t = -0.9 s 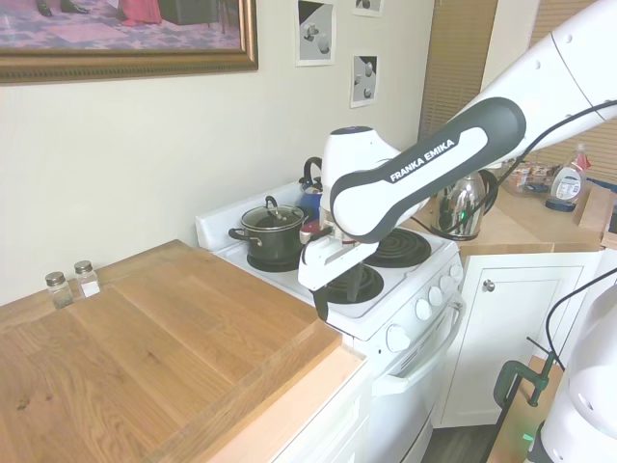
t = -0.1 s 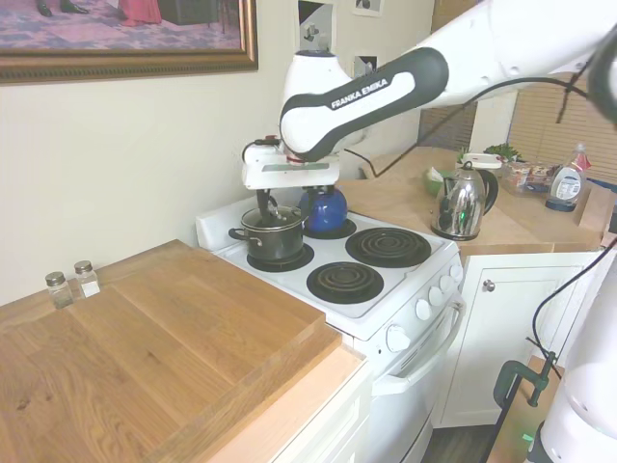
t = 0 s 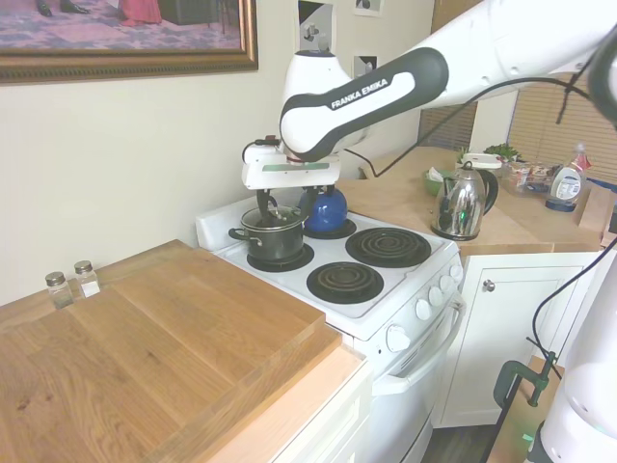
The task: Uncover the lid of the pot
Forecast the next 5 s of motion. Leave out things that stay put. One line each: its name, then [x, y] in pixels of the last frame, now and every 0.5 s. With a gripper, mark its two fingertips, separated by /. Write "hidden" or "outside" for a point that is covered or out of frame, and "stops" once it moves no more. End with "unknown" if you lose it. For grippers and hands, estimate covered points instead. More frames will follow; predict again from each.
glass pot lid with black handle: [273, 215] [273, 215] [273, 215] [271, 216] [270, 216] [256, 212] [234, 206] [213, 199] [195, 237] [179, 298] [179, 329]
robot gripper: [266, 221]/[307, 218] [252, 208]/[287, 209] [253, 204]/[285, 208] [258, 205]/[279, 208] [263, 207]/[273, 208] [252, 202]/[258, 202] [231, 193]/[238, 194] [210, 184]/[217, 185] [190, 223]/[198, 223] [171, 286]/[179, 285] [171, 317]/[179, 315]

